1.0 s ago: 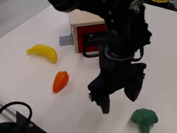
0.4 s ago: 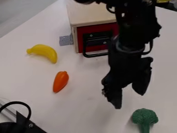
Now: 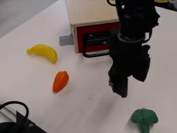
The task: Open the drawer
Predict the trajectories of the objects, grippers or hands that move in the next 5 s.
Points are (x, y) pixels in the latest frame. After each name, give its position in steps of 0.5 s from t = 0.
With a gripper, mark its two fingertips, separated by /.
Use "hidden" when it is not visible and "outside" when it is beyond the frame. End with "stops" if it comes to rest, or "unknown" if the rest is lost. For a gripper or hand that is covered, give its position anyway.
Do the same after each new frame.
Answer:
red wooden drawer with black handle: (97, 31) (97, 31) (97, 31) (97, 31) (97, 31) (97, 31) (97, 32) (98, 34) (98, 38) (98, 39) (99, 42)
black robot gripper: (124, 97)/(142, 81) (123, 79)/(135, 62) (116, 66)/(123, 50) (108, 61)/(111, 45) (103, 59)/(105, 44) (102, 59)/(104, 45) (101, 69)/(103, 52) (102, 73)/(103, 59) (103, 72)/(103, 66) (103, 73)/(103, 67) (103, 76)/(103, 71)

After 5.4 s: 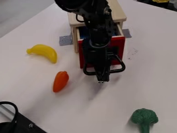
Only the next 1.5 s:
red wooden drawer with black handle: (99, 44) (101, 47) stops
black robot gripper: (103, 79)/(103, 74) (106, 87)/(109, 73) (114, 77)/(121, 59) (119, 95)/(136, 72)

